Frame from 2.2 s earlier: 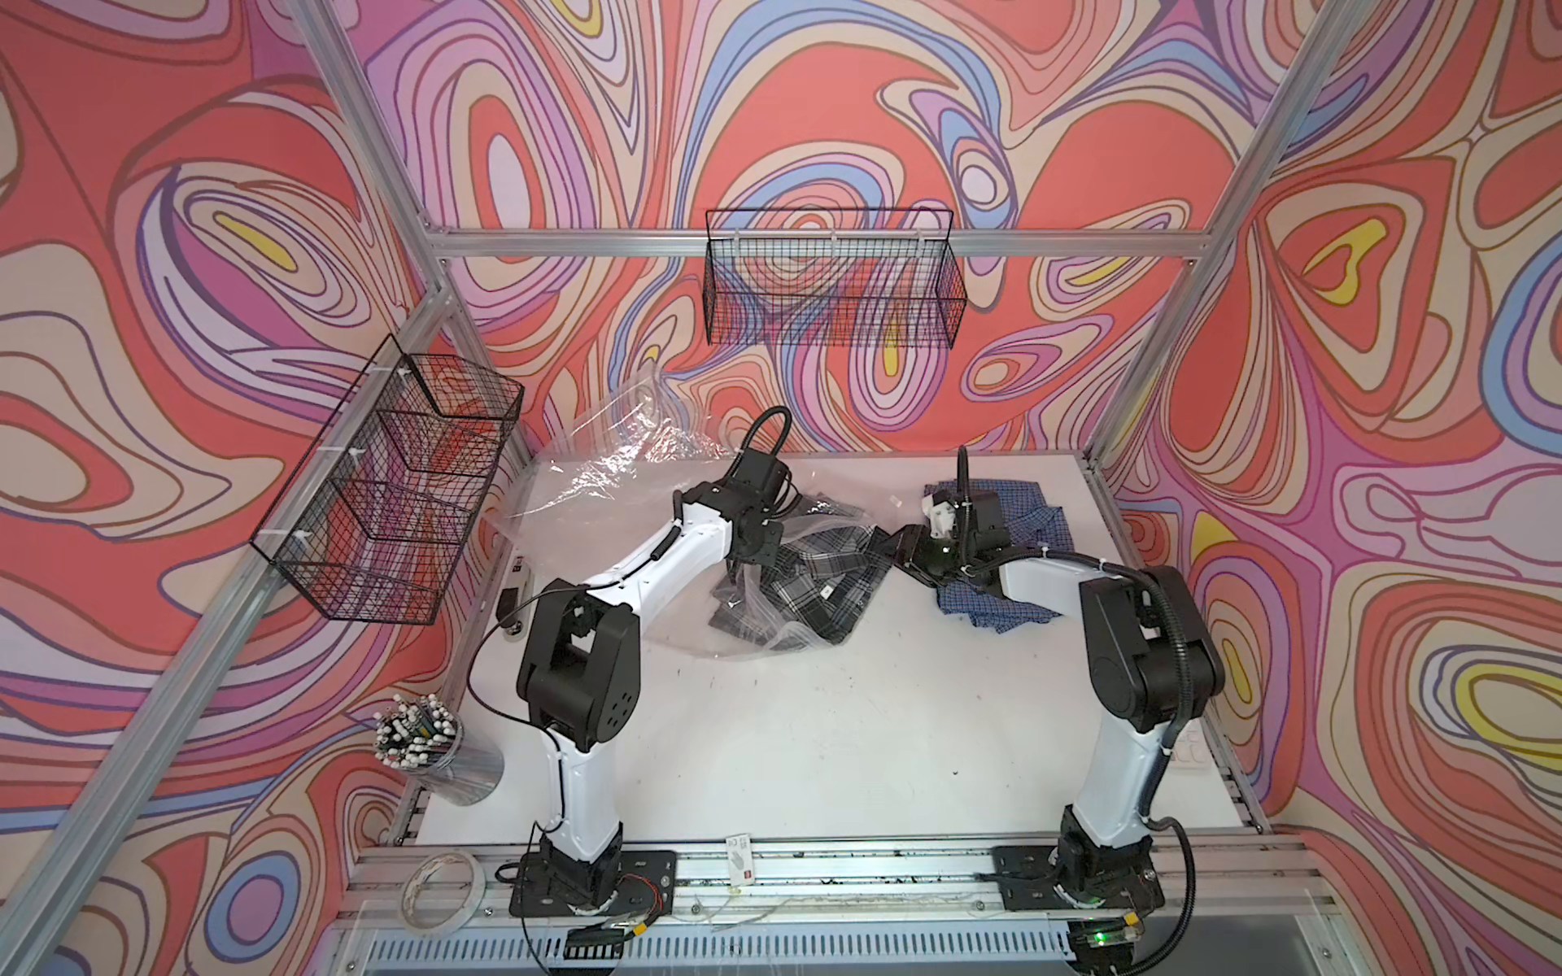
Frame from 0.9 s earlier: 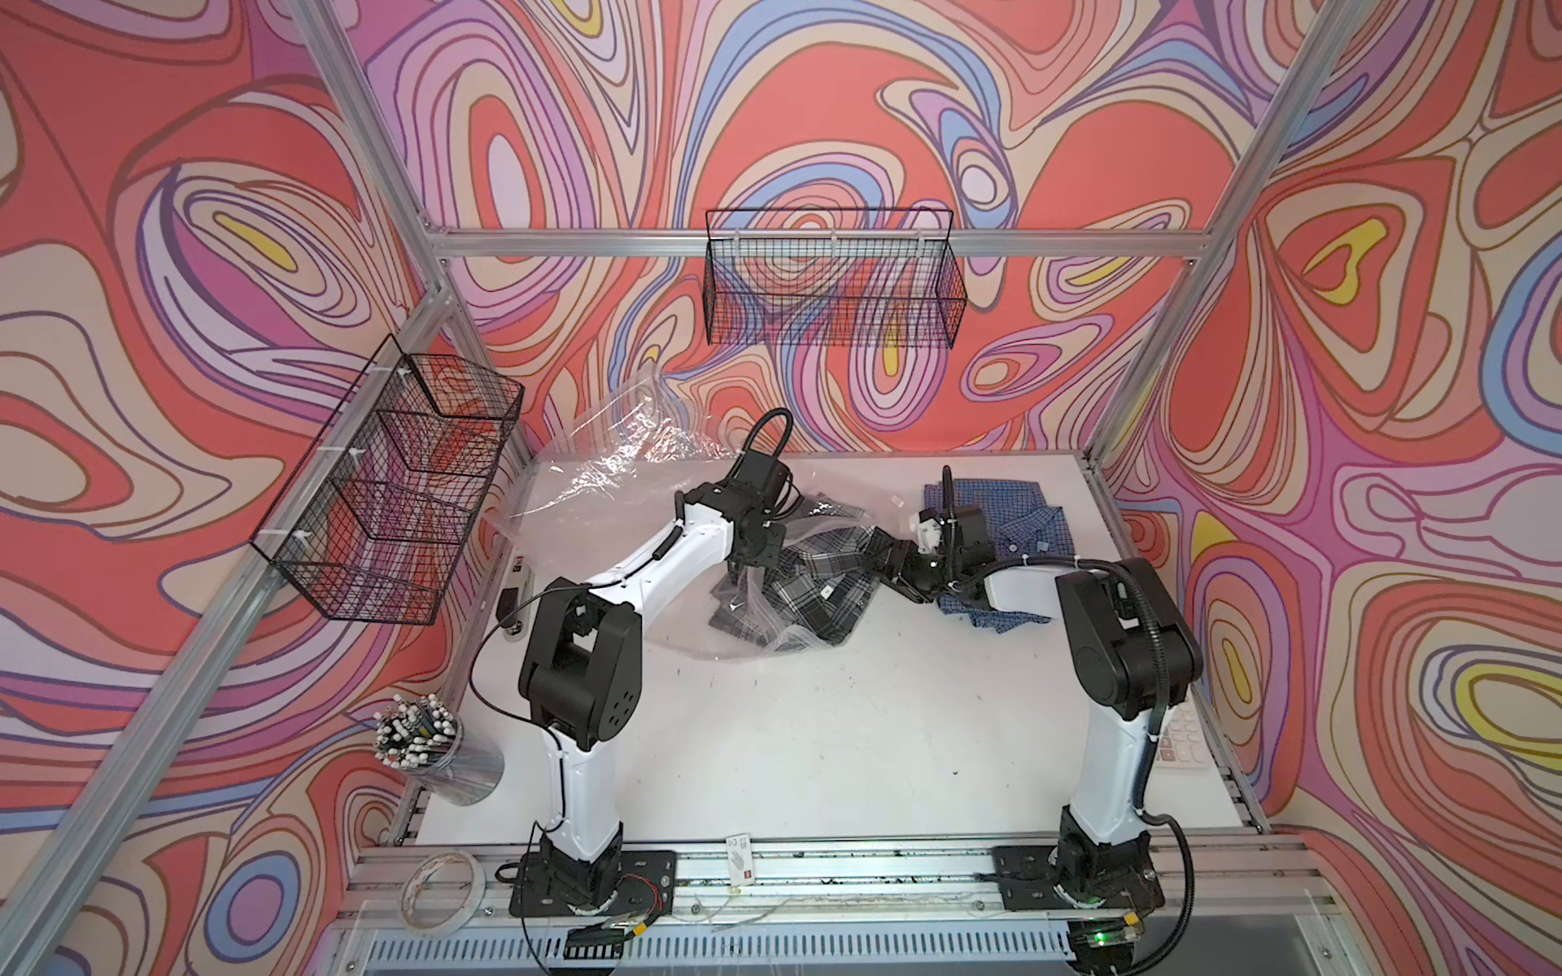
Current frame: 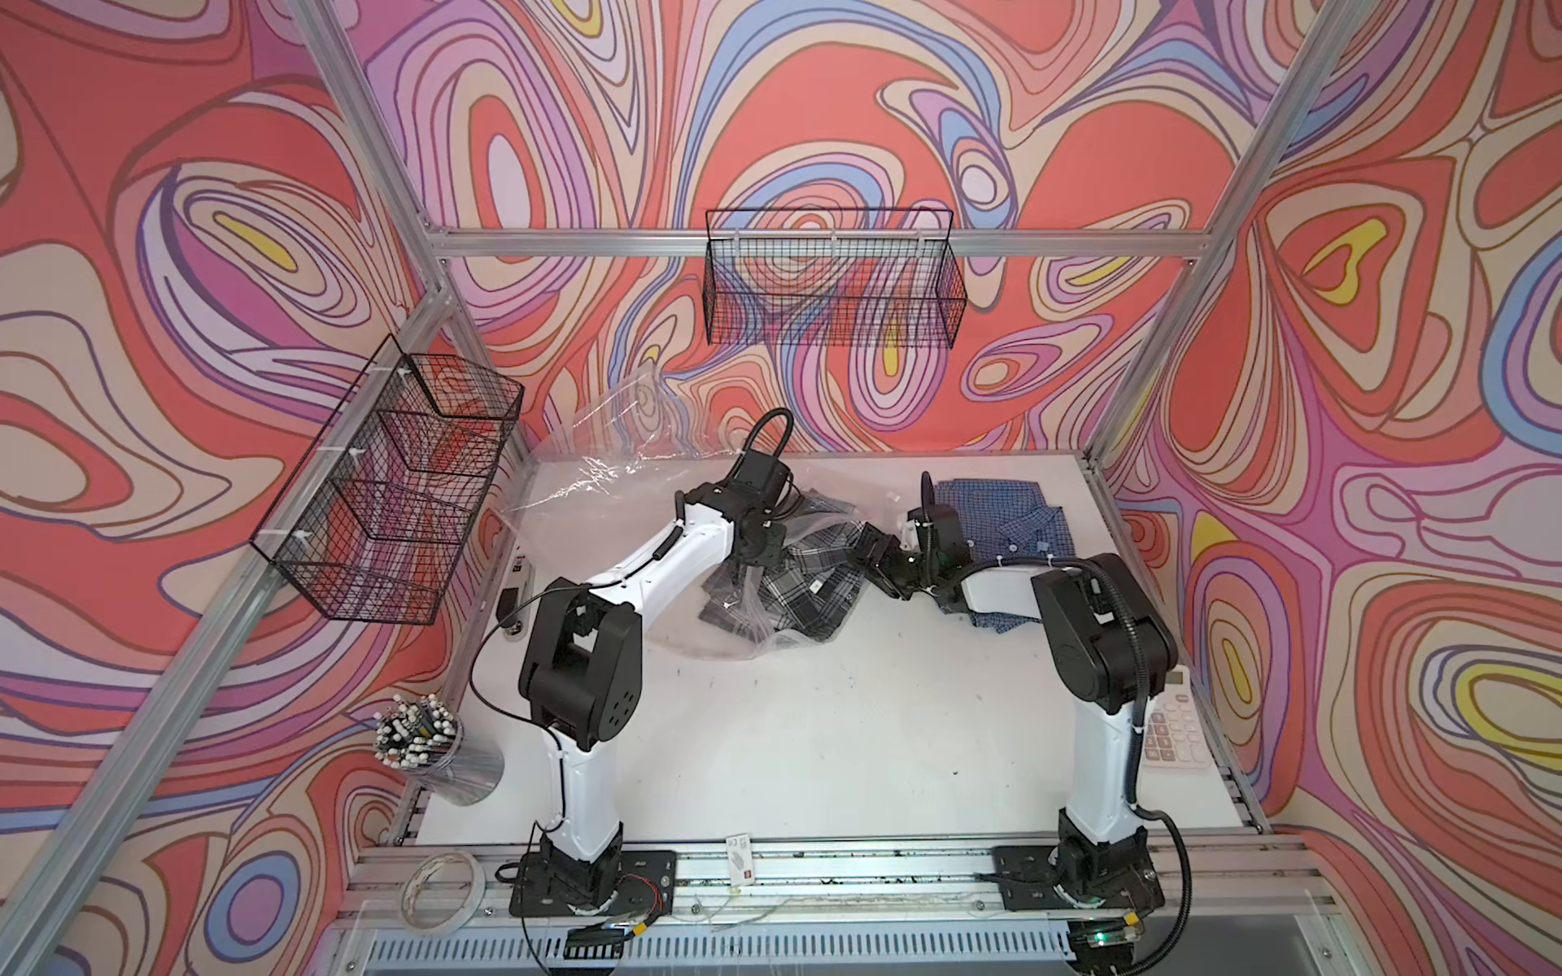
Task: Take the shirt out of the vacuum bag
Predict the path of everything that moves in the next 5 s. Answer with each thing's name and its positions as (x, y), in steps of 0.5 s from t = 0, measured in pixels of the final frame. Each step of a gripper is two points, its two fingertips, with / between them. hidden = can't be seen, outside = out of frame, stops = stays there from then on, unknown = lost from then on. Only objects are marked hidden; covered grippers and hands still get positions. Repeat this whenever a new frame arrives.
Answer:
black and grey plaid shirt: (791, 573) (794, 572) (796, 572) (799, 570) (804, 569) (815, 574) (820, 578) (819, 578) (818, 578) (863, 570) (884, 565)
clear plastic vacuum bag: (676, 525) (676, 525) (676, 525) (676, 525) (678, 525) (687, 528) (691, 529) (691, 529) (691, 529) (708, 531) (718, 532)
robot's right gripper: (849, 556)/(862, 571) (847, 561)/(848, 562) (860, 541)/(860, 541) (848, 566)/(862, 580) (857, 566)/(857, 567) (895, 567)/(900, 571) (888, 566)/(903, 577) (886, 567)/(899, 577) (888, 572)/(889, 572) (918, 530)/(919, 530) (945, 512)/(945, 512)

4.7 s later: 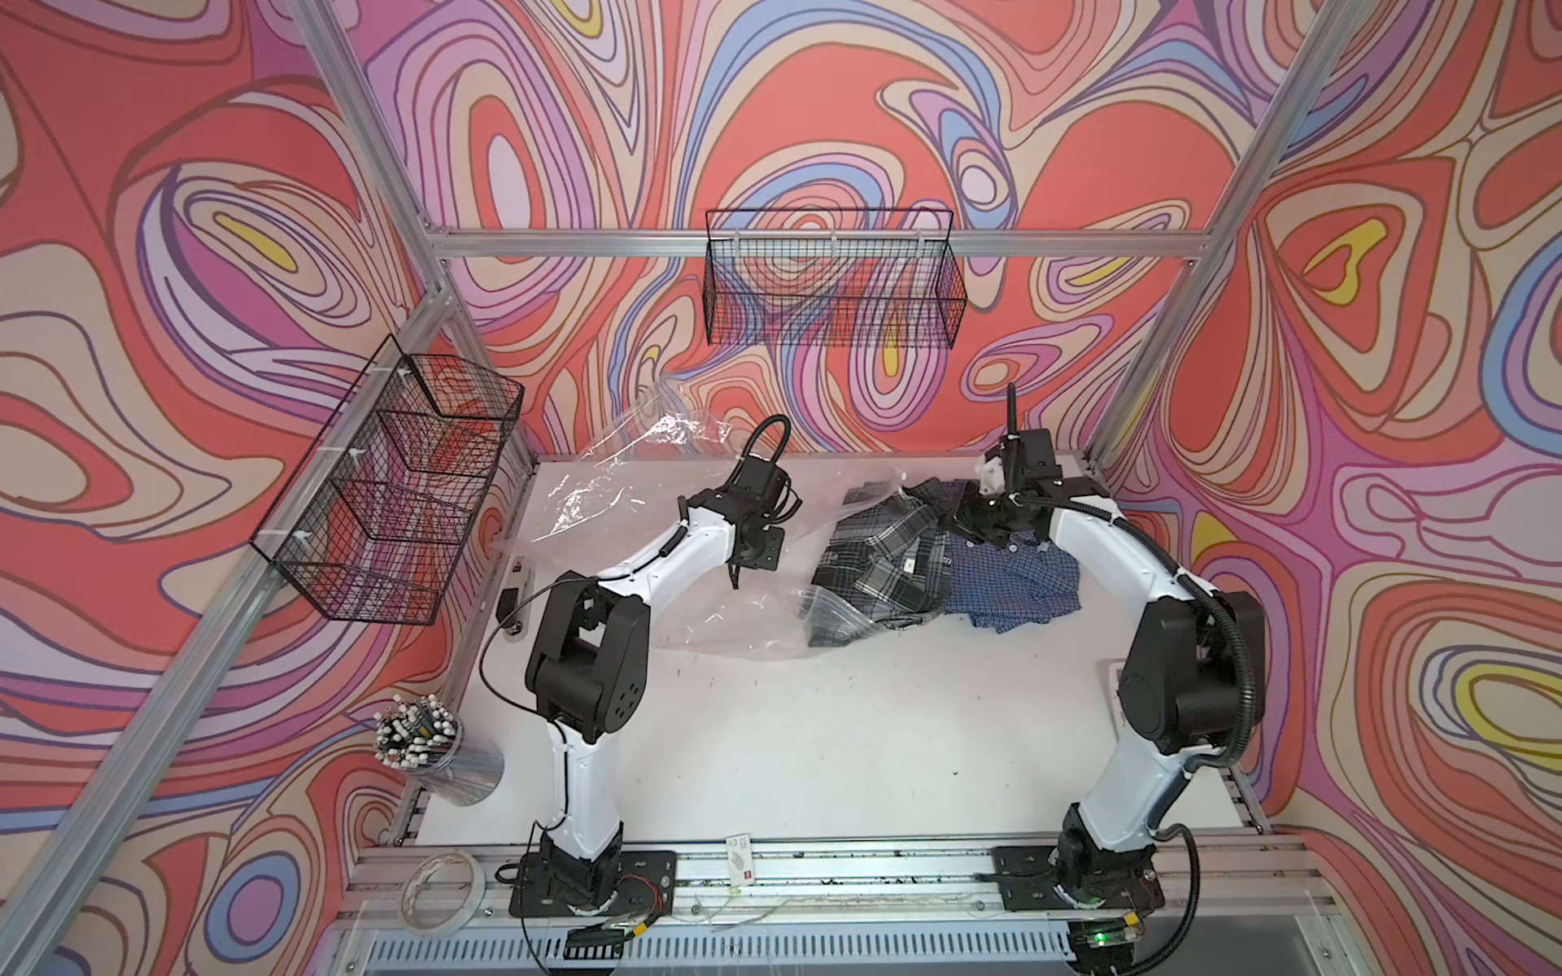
black and grey plaid shirt: (881, 566) (886, 564) (852, 564) (854, 551) (864, 549) (903, 550) (954, 549) (989, 547) (1009, 545) stops
robot's left gripper: (754, 552)/(754, 552) (755, 543)/(772, 546) (718, 496)/(751, 497) (690, 532)/(716, 527) (686, 547)/(708, 539) (687, 547)/(708, 540) (684, 546)/(704, 539) (681, 546)/(701, 538) (681, 546)/(702, 537) (670, 517)/(699, 507) (605, 557)/(648, 549)
robot's right gripper: (942, 522)/(943, 522) (933, 517)/(933, 517) (909, 527)/(910, 528) (899, 502)/(900, 503) (904, 497)/(905, 497) (947, 492)/(947, 493) (1004, 489)/(1005, 490) (1050, 503)/(1051, 503) (1056, 492)/(1056, 493) (1061, 503)/(1080, 516) (1051, 514)/(1081, 528)

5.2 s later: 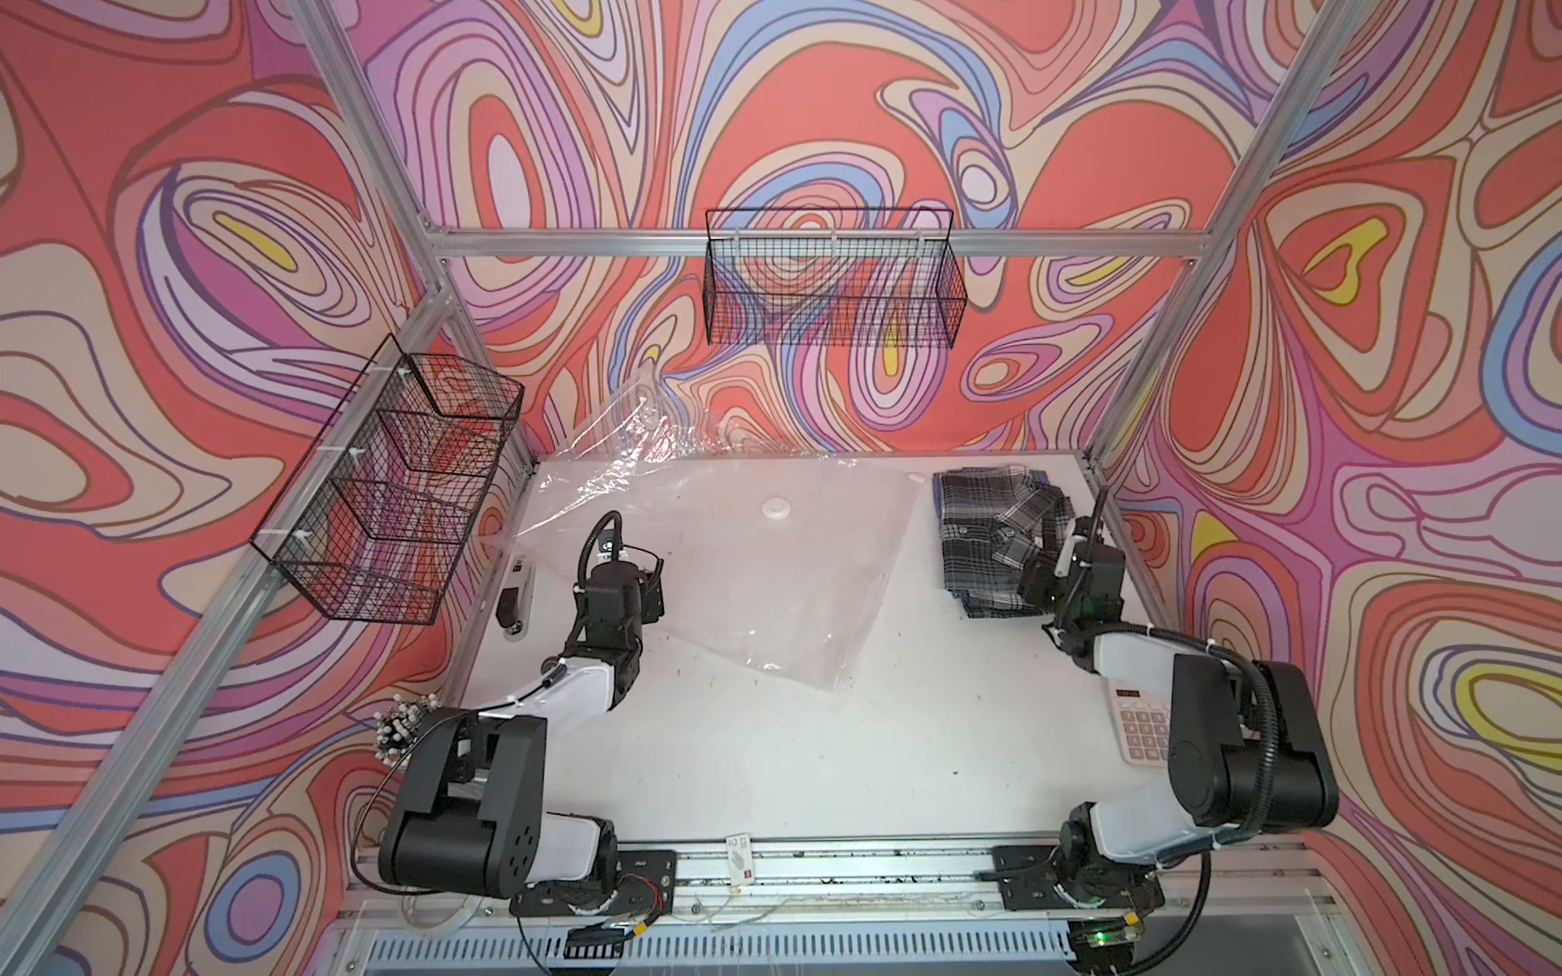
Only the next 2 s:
robot's right gripper: (1028, 563)/(1065, 573) (1019, 565)/(1074, 578) (992, 570)/(1045, 578) stops

